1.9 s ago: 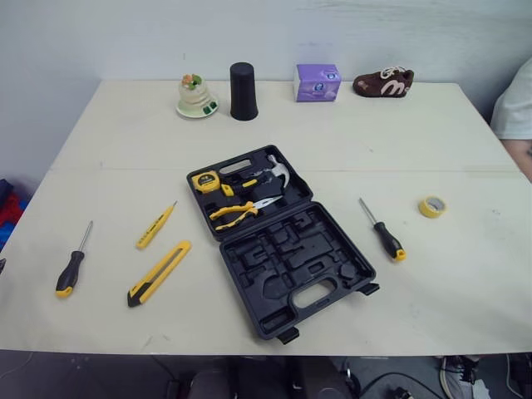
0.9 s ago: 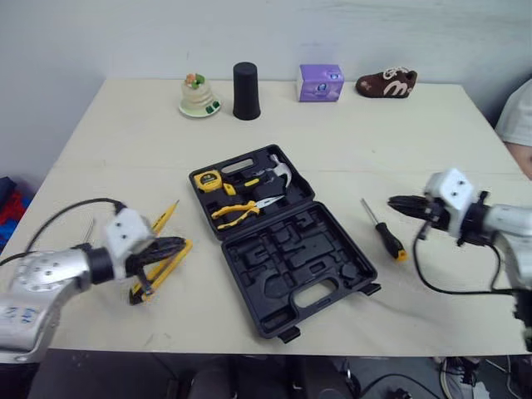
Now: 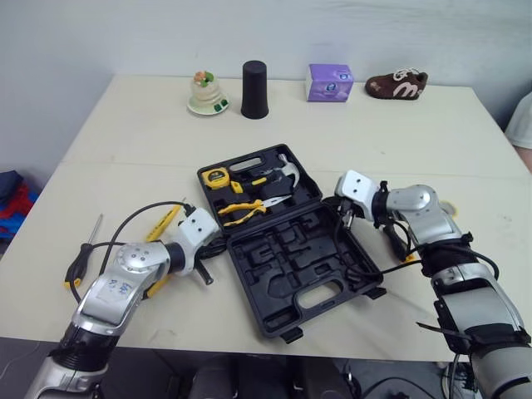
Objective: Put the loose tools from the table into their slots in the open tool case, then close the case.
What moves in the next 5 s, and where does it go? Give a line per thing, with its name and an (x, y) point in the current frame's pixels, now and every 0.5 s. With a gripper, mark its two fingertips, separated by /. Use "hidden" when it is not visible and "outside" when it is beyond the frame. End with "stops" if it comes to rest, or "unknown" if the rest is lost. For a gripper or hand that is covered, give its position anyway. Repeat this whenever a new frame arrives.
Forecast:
black tool case: (286, 241) (297, 259) (300, 262) (304, 264) (297, 263) (288, 261) (292, 262) (296, 263) stops
black and yellow flathead screwdriver: (82, 256) (96, 248) (94, 249) (92, 251) (82, 258) (70, 266) (74, 261) (83, 250) (137, 219) (269, 226) (277, 240)
black and yellow Phillips screwdriver: (393, 235) (403, 242) (402, 241) (402, 240) (393, 237) (382, 232) (387, 234) (391, 236) stops
yellow voltage tester pen: (165, 222) (177, 218) (175, 219) (173, 220) (164, 224) (153, 228) (157, 225) (162, 223) (167, 221) stops
yellow utility knife: (167, 268) (177, 263) (176, 265) (174, 266) (166, 270) (157, 276) (161, 273) (165, 270) (169, 268) stops
yellow tape roll: (445, 210) (457, 219) (455, 219) (453, 218) (443, 213) (431, 206) (436, 209) (442, 212) stops
left gripper: (229, 240)/(231, 245) (239, 230)/(239, 236) (151, 214)/(169, 229) (64, 198)/(98, 221) (26, 209)/(61, 234) (0, 228)/(32, 252) (37, 248)/(72, 261) (73, 256)/(106, 261) (135, 221)/(146, 231) (268, 222)/(265, 241) (269, 235)/(266, 251)
right gripper: (322, 199)/(321, 204) (351, 240)/(350, 246) (433, 249)/(416, 264) (516, 258)/(481, 282) (521, 232)/(482, 260) (506, 197)/(466, 229) (415, 188)/(391, 232) (344, 182)/(331, 236) (359, 193)/(344, 242) (392, 218)/(375, 264) (397, 227)/(378, 273)

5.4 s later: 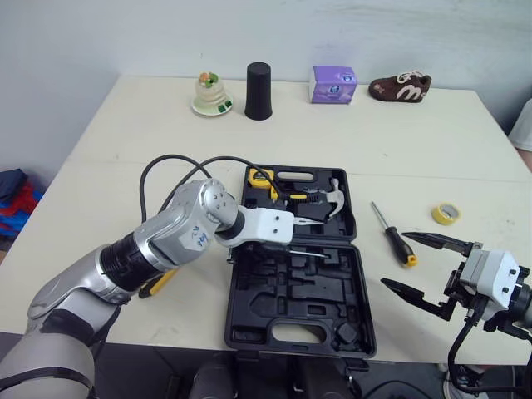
black and yellow Phillips screwdriver: (395, 237) (396, 238) (394, 236) (392, 237) (389, 239) (389, 240) (391, 243) (391, 243) (390, 242) (384, 224) (343, 231)
yellow utility knife: (170, 268) (171, 265) (170, 265) (170, 267) (168, 271) (167, 274) (165, 277) (165, 276) (163, 276) stops
left gripper: (270, 246)/(268, 259) (277, 238)/(276, 256) (285, 237)/(288, 252) (288, 245)/(288, 249) (281, 241)/(282, 248) (190, 208)/(208, 227) (54, 234)/(92, 248) (129, 195)/(157, 224) (196, 216)/(212, 259) (233, 232)/(239, 285) (221, 241)/(222, 296)
right gripper: (402, 234)/(381, 280) (402, 233)/(381, 279) (403, 236)/(382, 281) (406, 244)/(383, 288) (433, 244)/(401, 278) (499, 260)/(471, 287) outside (509, 252)/(465, 265) (443, 248)/(415, 260) (398, 227)/(381, 240) (358, 228)/(351, 245)

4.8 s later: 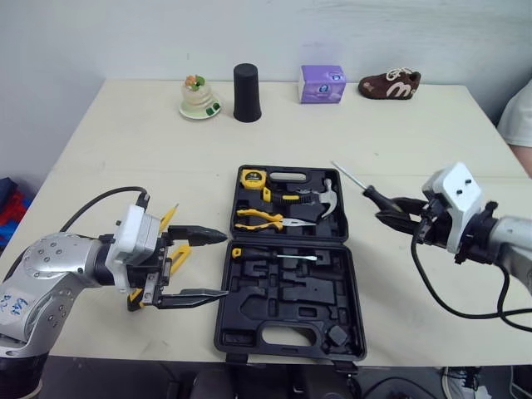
black tool case: (290, 263) (292, 263) (289, 261) (289, 261) (290, 259) (284, 260) (278, 261) (279, 262) (283, 263) (279, 263) (276, 262)
black and yellow flathead screwdriver: (273, 254) (275, 254) (273, 252) (273, 251) (274, 251) (267, 252) (261, 254) (262, 255) (266, 256) (262, 255) (259, 255)
black and yellow Phillips screwdriver: (377, 198) (309, 264) (305, 267) (302, 267) (302, 266) (296, 267) (290, 268) (293, 270) (298, 272) (294, 270) (290, 269)
yellow voltage tester pen: (158, 228) (158, 227) (156, 227) (157, 227) (158, 226) (153, 229) (147, 233) (145, 234) (148, 233) (142, 235) (139, 237)
yellow utility knife: (159, 277) (159, 276) (158, 275) (158, 275) (160, 273) (155, 276) (149, 280) (148, 282) (150, 282) (147, 284) (144, 285)
yellow tape roll: (437, 214) (440, 212) (436, 209) (436, 209) (435, 209) (425, 210) (415, 210) (420, 209) (428, 210) (419, 206) (415, 204)
left gripper: (228, 238)/(229, 293) (213, 246)/(214, 300) (209, 251)/(211, 303) (209, 250)/(212, 301) (209, 246)/(214, 296) (209, 246)/(213, 294) (210, 246)/(214, 294) (177, 233)/(190, 275) (87, 240)/(118, 267) (13, 264)/(57, 277) (58, 247)/(97, 260)
right gripper: (390, 199)/(376, 215) (326, 258)/(325, 275) (321, 257)/(320, 276) (311, 247)/(314, 280) (306, 263)/(306, 268) (300, 263)/(300, 268) (292, 263)/(292, 268) (326, 252)/(325, 263) (432, 252)/(424, 272) (530, 261)/(506, 286) (471, 232)/(438, 265)

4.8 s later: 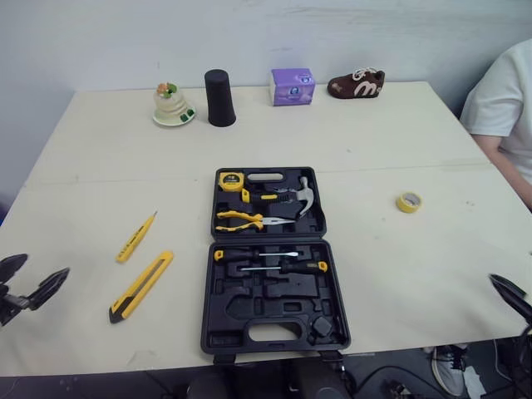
black tool case: (273, 262) (281, 263) (283, 261) (283, 260) (283, 260) (284, 260) (284, 260) (283, 260) (282, 260) stops
black and yellow flathead screwdriver: (255, 254) (263, 256) (266, 253) (266, 252) (266, 252) (268, 251) (268, 251) (267, 252) (265, 253) (266, 254) (261, 256)
black and yellow Phillips screwdriver: (287, 268) (296, 271) (297, 269) (298, 268) (297, 268) (299, 268) (299, 268) (298, 268) (296, 268) stops
yellow voltage tester pen: (136, 239) (145, 234) (150, 230) (203, 237) (243, 267) (257, 280) (260, 277) (259, 278) (258, 279) (258, 281) (254, 284)
yellow utility knife: (141, 287) (149, 283) (152, 279) (152, 278) (151, 278) (153, 277) (154, 276) (154, 276) (155, 275) (153, 278) (146, 285)
yellow tape roll: (409, 202) (425, 208) (428, 208) (428, 208) (428, 208) (429, 209) (429, 210) (426, 210) (424, 211) (426, 210) (420, 207)
left gripper: (27, 255)/(70, 268) (105, 234)/(137, 247) (135, 235)/(149, 241) (196, 235)/(196, 249) (232, 261)/(228, 276) (244, 274)/(242, 287) (251, 272)/(250, 284) (255, 274)/(253, 283) (258, 276)/(257, 283) (234, 248)/(231, 257) (52, 250)/(90, 262)
right gripper: (530, 251)/(490, 275) (381, 204)/(360, 250) (365, 209)/(350, 256) (375, 232)/(363, 280) (377, 245)/(366, 295) (372, 246)/(361, 295) (371, 247)/(360, 296) (373, 251)/(361, 298) (374, 254)/(361, 300) (438, 257)/(417, 296) outside

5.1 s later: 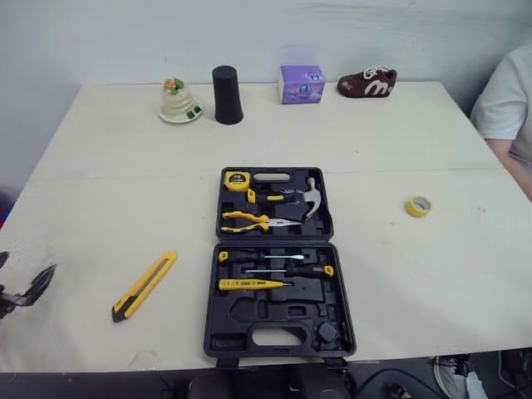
yellow utility knife: (145, 286) (137, 291) (139, 289) (152, 281) (209, 265) (286, 300) (279, 306) (274, 311) (277, 310) stops
yellow tape roll: (418, 206) (408, 201) (414, 204) (420, 207) (423, 209) (421, 208) (421, 208) (421, 208) stops
left gripper: (8, 253)/(56, 264) (60, 244)/(98, 266) (101, 269)/(131, 295) (134, 278)/(156, 301) (194, 265)/(202, 286) (268, 288)/(264, 317) (260, 297)/(258, 321) (256, 300)/(256, 326) (271, 278)/(269, 331) (279, 307)/(278, 317) (283, 307)/(282, 313)
right gripper: outside (529, 230)/(487, 252) (412, 227)/(391, 270) (352, 234)/(344, 288) (374, 251)/(364, 301) (388, 268)/(378, 320) (390, 269)/(377, 322) (390, 269)/(376, 324) (386, 269)/(372, 324) (386, 276)/(372, 330) (388, 278)/(374, 332)

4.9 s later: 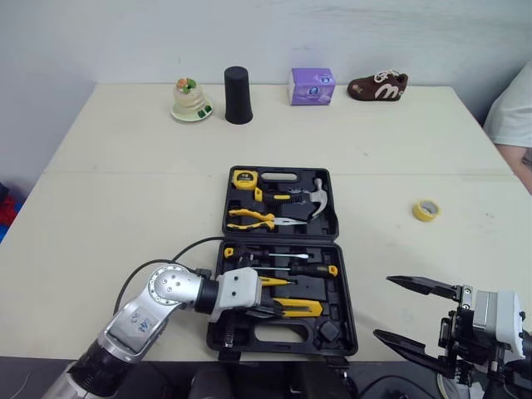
black tool case: (282, 262) (278, 264) (281, 267) (279, 267) (275, 266) (272, 266) (269, 263) stops
black and yellow flathead screwdriver: (265, 254) (262, 256) (264, 259) (262, 259) (257, 259) (253, 259) (251, 257) stops
black and yellow Phillips screwdriver: (296, 270) (292, 271) (296, 274) (293, 274) (290, 273) (286, 272) (283, 270) stops
yellow voltage tester pen: (258, 281) (254, 283) (257, 286) (255, 287) (251, 287) (247, 287) (244, 286) stops
yellow utility knife: (278, 308) (275, 308) (278, 313) (276, 313) (273, 313) (270, 313) (268, 311) stops
yellow tape roll: (426, 210) (416, 212) (425, 214) (421, 212) (417, 207) (412, 202) (409, 199) (411, 195) (409, 202) (396, 227) (383, 252)
left gripper: (283, 308)/(283, 314) (280, 302)/(279, 307) (201, 224)/(216, 254) (21, 241)/(67, 245) (96, 222)/(132, 240) (170, 203)/(197, 234) (217, 194)/(237, 234) (221, 198)/(240, 238) (226, 202)/(243, 245) (232, 212)/(243, 260) (238, 222)/(244, 275)
right gripper: (387, 278)/(373, 332) (391, 280)/(377, 333) (530, 249)/(495, 273) outside outside outside (421, 194)/(405, 219) (412, 192)/(392, 217) (406, 202)/(384, 227) (396, 225)/(381, 248) (385, 247)/(377, 270)

